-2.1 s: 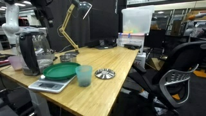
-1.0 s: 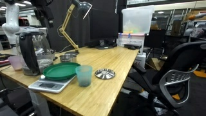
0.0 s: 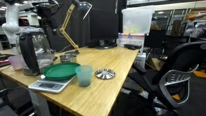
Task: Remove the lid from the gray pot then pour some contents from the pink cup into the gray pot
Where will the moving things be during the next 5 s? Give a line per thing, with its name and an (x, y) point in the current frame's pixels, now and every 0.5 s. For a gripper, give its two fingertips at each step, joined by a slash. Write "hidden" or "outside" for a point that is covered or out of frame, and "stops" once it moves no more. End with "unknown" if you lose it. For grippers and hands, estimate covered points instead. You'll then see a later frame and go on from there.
black robot gripper: (55, 35)/(46, 35) (55, 36)/(46, 37) (54, 42)/(44, 42) (45, 45)/(33, 45) (44, 45)/(32, 45) (50, 44)/(37, 45) (50, 47)/(37, 47) (50, 49)/(37, 50) (51, 51)/(39, 51) (49, 51)/(42, 51) (47, 50)/(44, 50)

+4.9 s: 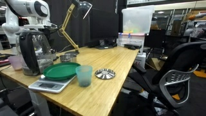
glass pot lid with black knob: (45, 52) (47, 48) (48, 43) (51, 40) (56, 41) (61, 43) (63, 45) (60, 49) (59, 53) (58, 55) (58, 56)
black robot gripper: (47, 50)/(44, 50) (48, 46)/(45, 46) (50, 41)/(47, 42) (52, 38)/(49, 38) (57, 39)/(54, 40) (62, 40)/(59, 41) (63, 42)/(60, 43) (60, 46)/(57, 47) (57, 50)/(55, 50) (56, 52)/(54, 52) (56, 53)/(53, 53)

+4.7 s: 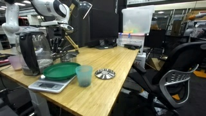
black robot gripper: (56, 53)/(53, 53) (56, 53)/(53, 53) (61, 53)/(50, 52) (55, 51)/(44, 50) (49, 49)/(37, 48) (35, 52)/(25, 52) (23, 55)/(13, 55) (21, 55)/(12, 55) (21, 56)/(12, 56) (22, 58)/(15, 57) (19, 60)/(13, 58)

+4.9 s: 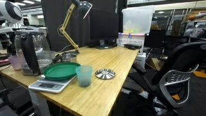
pink plastic cup: (16, 63) (15, 63) (13, 64) stops
black robot gripper: (19, 60)/(14, 58) (18, 60)/(12, 58) (17, 60)/(11, 57) (21, 58)/(15, 56) (22, 58)/(16, 56) (20, 58)/(14, 56) (15, 59)/(8, 57) (13, 60)/(5, 58) (13, 60)/(5, 58) (13, 60)/(5, 59) (13, 61)/(8, 59)

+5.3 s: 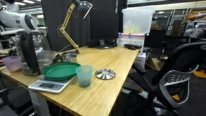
pink plastic cup: (12, 64) (13, 62) (14, 57) (18, 50) (26, 44) (30, 43) (30, 42) (33, 40) (35, 40) (35, 41) (33, 43)
black robot gripper: (12, 60)/(10, 60) (12, 58)/(10, 57) (13, 53)/(12, 52) (17, 46)/(16, 46) (26, 41)/(24, 40) (30, 39)/(28, 39) (30, 39)/(28, 39) (33, 37)/(31, 37) (35, 37)/(33, 37) (35, 38)/(33, 38) (33, 41)/(31, 40)

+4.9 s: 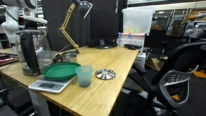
black robot gripper: (33, 40)/(31, 40) (33, 41)/(31, 41) (33, 40)/(31, 40) (31, 38)/(29, 38) (31, 37)/(29, 37) (31, 37)/(29, 36) (32, 37)/(30, 36) (33, 37)/(31, 36) stops

